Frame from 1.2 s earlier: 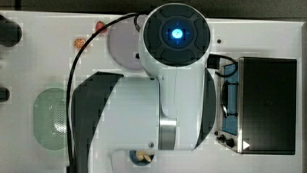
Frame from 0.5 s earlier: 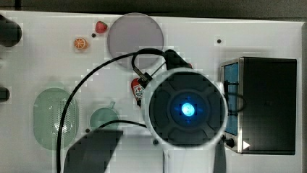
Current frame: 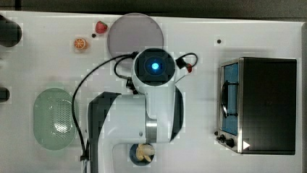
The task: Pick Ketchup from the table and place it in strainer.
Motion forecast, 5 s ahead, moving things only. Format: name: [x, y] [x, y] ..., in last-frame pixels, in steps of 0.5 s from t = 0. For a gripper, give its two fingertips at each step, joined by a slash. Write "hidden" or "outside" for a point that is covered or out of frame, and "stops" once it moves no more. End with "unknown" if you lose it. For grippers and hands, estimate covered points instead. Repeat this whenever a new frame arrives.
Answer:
red ketchup bottle: [139, 91] hidden [139, 91] [139, 91] [139, 91] hidden hidden hidden [50, 104] [58, 106] [61, 107]
gripper: [164, 92]/[138, 87] [157, 94]/[134, 98] [155, 93]/[135, 97] [152, 97]/[133, 101] [151, 97]/[138, 99] [153, 96]/[138, 99] [130, 78]/[110, 83] [74, 98]/[54, 100] [50, 115]/[32, 116] [62, 113]/[41, 112] [68, 105]/[45, 101]

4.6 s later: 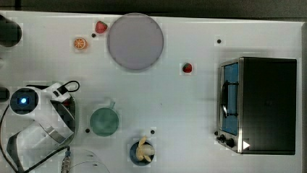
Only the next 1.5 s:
gripper: [66, 110]/[44, 109] [68, 100]/[44, 95] [98, 87]/[71, 71] [165, 89]/[145, 62]

